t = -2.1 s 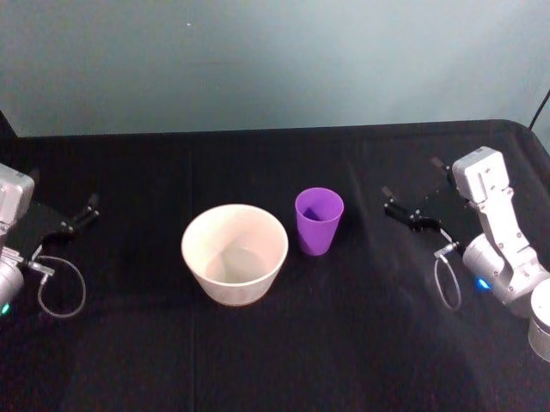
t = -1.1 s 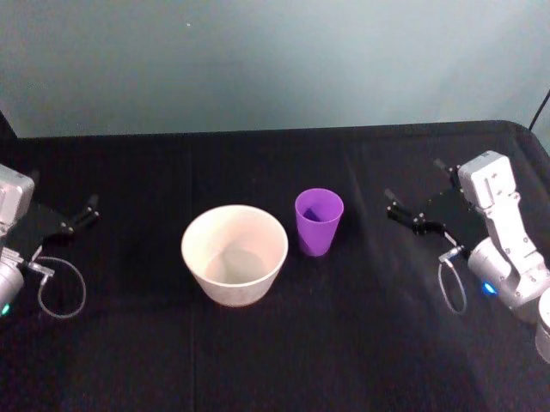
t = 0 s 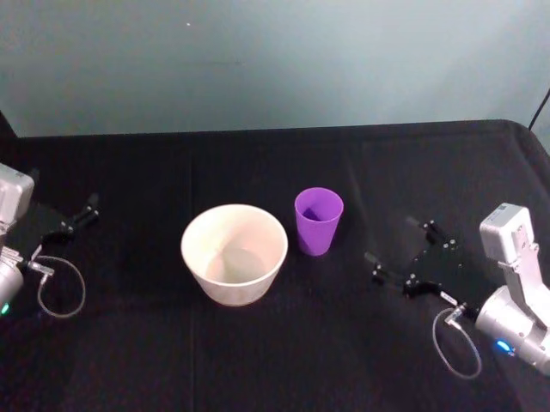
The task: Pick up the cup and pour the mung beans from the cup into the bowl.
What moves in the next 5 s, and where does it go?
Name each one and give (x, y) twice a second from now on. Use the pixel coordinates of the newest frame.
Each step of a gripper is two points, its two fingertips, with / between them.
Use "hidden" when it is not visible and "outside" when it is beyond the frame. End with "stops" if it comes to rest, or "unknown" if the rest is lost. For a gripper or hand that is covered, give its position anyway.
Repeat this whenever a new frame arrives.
robot's right gripper: (368, 261)/(407, 226) (343, 260)/(379, 224) (327, 252)/(364, 218) (316, 249)/(352, 215) (306, 241)/(342, 208) (302, 231)/(338, 202) (295, 235)/(330, 205) (294, 235)/(328, 204) (293, 236)/(327, 203) (296, 233)/(331, 199) (296, 232)/(331, 198)

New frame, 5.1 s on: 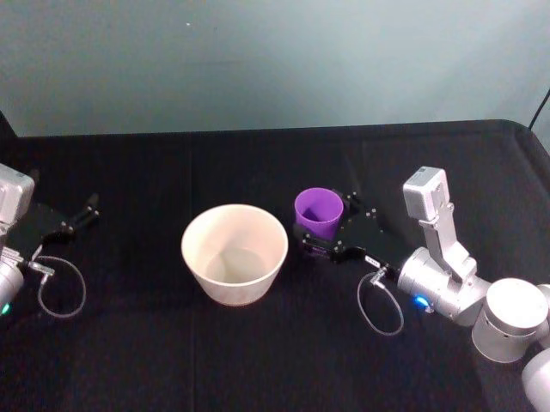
purple plastic cup: (319, 221) (316, 220) (316, 219) (321, 187) (325, 156) (329, 124) stops
robot's right gripper: (296, 232)/(331, 198) (299, 227)/(326, 202) (302, 225)/(327, 200) (311, 187)/(338, 160) (312, 130)/(342, 101) stops

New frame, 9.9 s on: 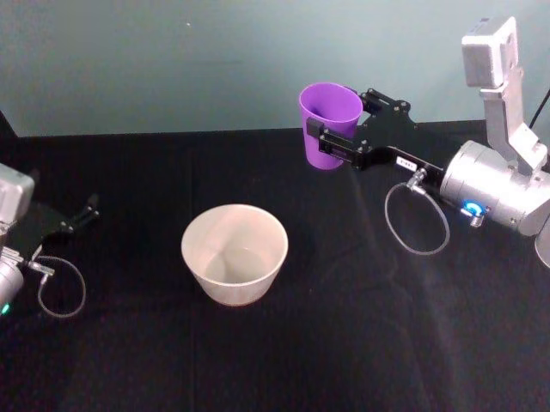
purple plastic cup: (329, 124) (329, 124) (312, 136) (295, 142) (286, 156) (290, 178) (291, 181) (284, 191) (282, 194) (285, 186) (284, 179)
green mung beans: hidden hidden hidden (304, 149) (296, 162) (292, 186) (286, 194) (276, 207) (254, 238) (238, 258) (235, 263)
robot's right gripper: (311, 129)/(341, 101) (311, 129)/(341, 101) (291, 140)/(319, 111) (284, 163)/(304, 121) (279, 179)/(287, 134) (283, 206)/(279, 165) (286, 205)/(275, 168) (280, 218)/(265, 183) (280, 220)/(262, 189) (285, 211)/(264, 184) (285, 203)/(259, 182)

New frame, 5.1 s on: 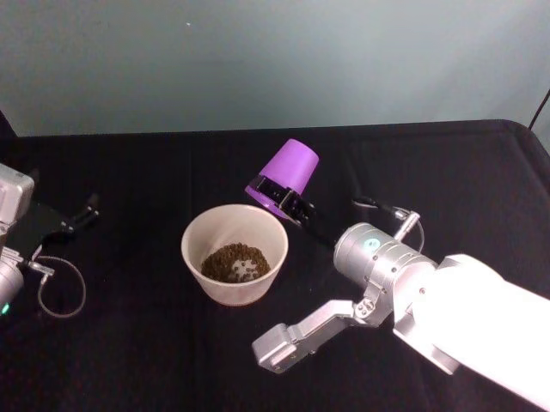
purple plastic cup: (284, 178) (291, 172) (300, 167) (323, 153) (324, 196) (322, 211) (321, 217) (321, 224) (327, 230) (326, 233) (326, 236)
robot's right gripper: (285, 202)/(259, 181) (290, 195)/(277, 160) (293, 186)/(302, 141) (315, 171)/(333, 127) (312, 216)/(328, 177) (313, 227)/(328, 190) (303, 231)/(318, 192) (309, 237)/(326, 203) (314, 238)/(333, 209) (312, 243)/(331, 214) (311, 243)/(329, 214)

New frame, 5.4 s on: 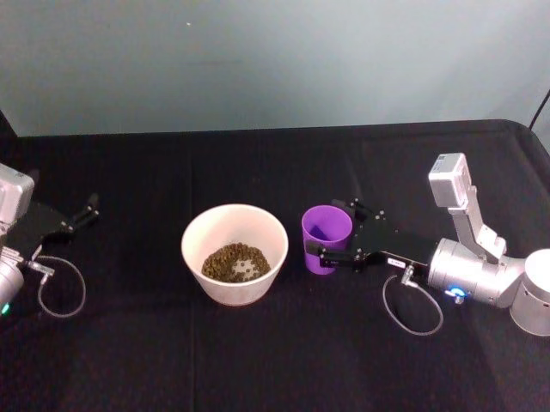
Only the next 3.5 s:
robot's right gripper: (309, 249)/(334, 210) (311, 237)/(339, 195) (359, 181)/(403, 152) (398, 162)/(449, 144) stops

